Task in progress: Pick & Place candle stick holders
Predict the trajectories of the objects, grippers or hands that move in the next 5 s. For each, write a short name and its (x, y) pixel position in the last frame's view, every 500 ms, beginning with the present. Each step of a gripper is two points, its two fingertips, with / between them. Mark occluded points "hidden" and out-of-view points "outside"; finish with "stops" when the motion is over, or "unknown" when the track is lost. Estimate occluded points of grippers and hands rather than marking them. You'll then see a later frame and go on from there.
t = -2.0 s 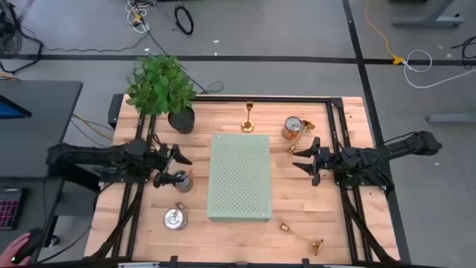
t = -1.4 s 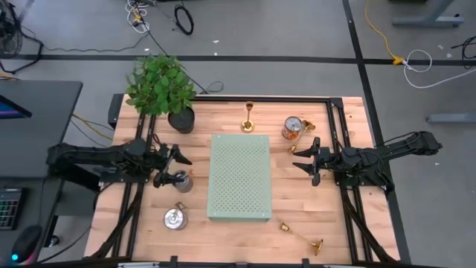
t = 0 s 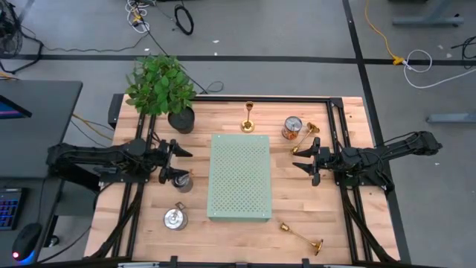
robot's right gripper: (292, 163)/(293, 154) (292, 161)/(293, 153) (292, 161)/(293, 153) (292, 160)/(293, 152) (303, 136)/(304, 131) (307, 136)/(306, 131) (313, 115)/(318, 110) (302, 107)/(313, 100) (292, 116)/(306, 105) (291, 120)/(304, 108) (290, 127)/(302, 114)

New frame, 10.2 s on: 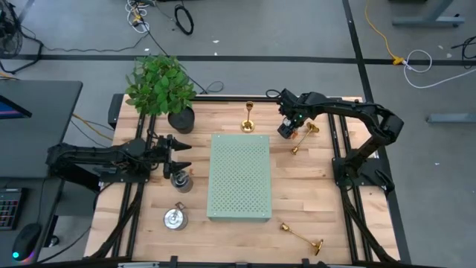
orange candle jar with metal lid: (291, 128) (295, 127) (293, 120) (277, 139) (263, 167) (253, 174) (242, 167) (240, 167) (239, 167) (239, 165) (238, 163)
robot's left gripper: (192, 148)/(192, 163) (192, 148)/(192, 163) (192, 148)/(192, 163) (191, 145)/(192, 160) (192, 147)/(192, 162) (191, 147)/(192, 162) (191, 147)/(192, 162) (191, 147)/(192, 162) (191, 144)/(190, 158) (188, 138)/(183, 150) (205, 145)/(200, 162)
robot's right gripper: (286, 131)/(296, 122) (293, 130)/(303, 120) (292, 120)/(303, 108) (276, 146)/(286, 132) (269, 172)/(276, 155) (253, 181)/(261, 165) (244, 173)/(253, 157) (245, 174)/(253, 157) (243, 172)/(252, 156) (242, 170)/(252, 155) (240, 167)/(250, 153)

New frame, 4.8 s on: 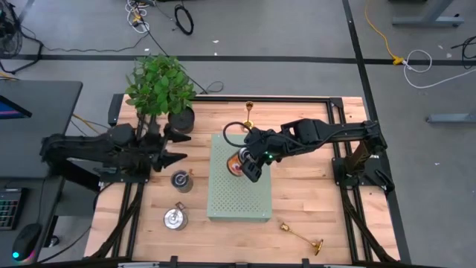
orange candle jar with metal lid: (239, 162) (237, 164) (235, 165) (240, 168) (243, 170) stops
robot's left gripper: (193, 140)/(189, 156) (220, 150)/(217, 168) (233, 154)/(232, 172) (240, 159)/(239, 176) (245, 162)/(243, 179) (246, 164)/(244, 180) stops

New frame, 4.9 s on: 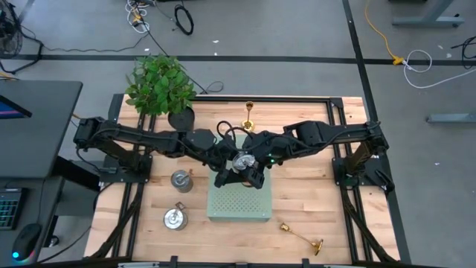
orange candle jar with metal lid: (245, 170) (245, 168) (245, 169) (243, 171) (237, 173) (227, 167) stops
robot's left gripper: (249, 164)/(248, 181) (249, 163)/(249, 179) (249, 164)/(248, 180) (248, 168)/(247, 183) (235, 172)/(235, 187) (224, 159)/(225, 178) stops
robot's right gripper: (238, 170)/(245, 154) (238, 169)/(246, 153) (238, 170)/(246, 154) (238, 173)/(246, 153) (244, 173)/(251, 153) (246, 169)/(254, 149) stops

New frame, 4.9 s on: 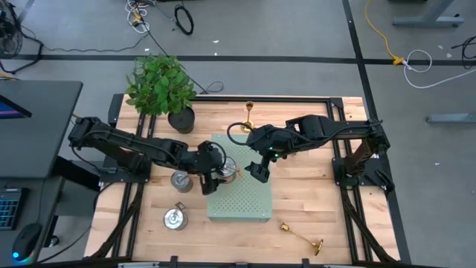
robot's left gripper: (223, 161)/(226, 181) (212, 163)/(214, 184) (182, 168)/(183, 189) (181, 167)/(182, 188) (178, 173)/(178, 193) (182, 169)/(182, 188) stops
robot's right gripper: (246, 169)/(253, 149) (246, 169)/(253, 149) (245, 169)/(253, 149) (230, 166)/(238, 147) (212, 156)/(217, 137) (209, 153)/(214, 134) stops

